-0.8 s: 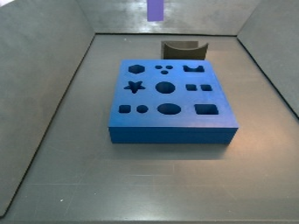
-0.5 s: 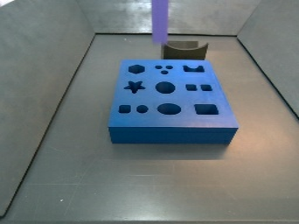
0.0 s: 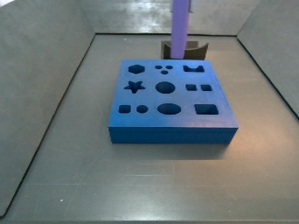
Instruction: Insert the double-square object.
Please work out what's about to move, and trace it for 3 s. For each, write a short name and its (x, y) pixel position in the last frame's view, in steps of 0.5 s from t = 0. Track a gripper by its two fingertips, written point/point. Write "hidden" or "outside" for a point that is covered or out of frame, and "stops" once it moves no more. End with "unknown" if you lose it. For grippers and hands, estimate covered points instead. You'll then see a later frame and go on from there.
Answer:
purple double-square peg: (180, 26) (192, 32) (193, 43) (195, 51) (197, 58) (201, 64) (199, 74)
gripper: (194, 9)/(170, 8) (207, 22)/(186, 20) (209, 40)/(193, 35) (207, 47)/(196, 40) (207, 59)/(201, 50) (212, 66)/(208, 57) (211, 77)/(209, 67)

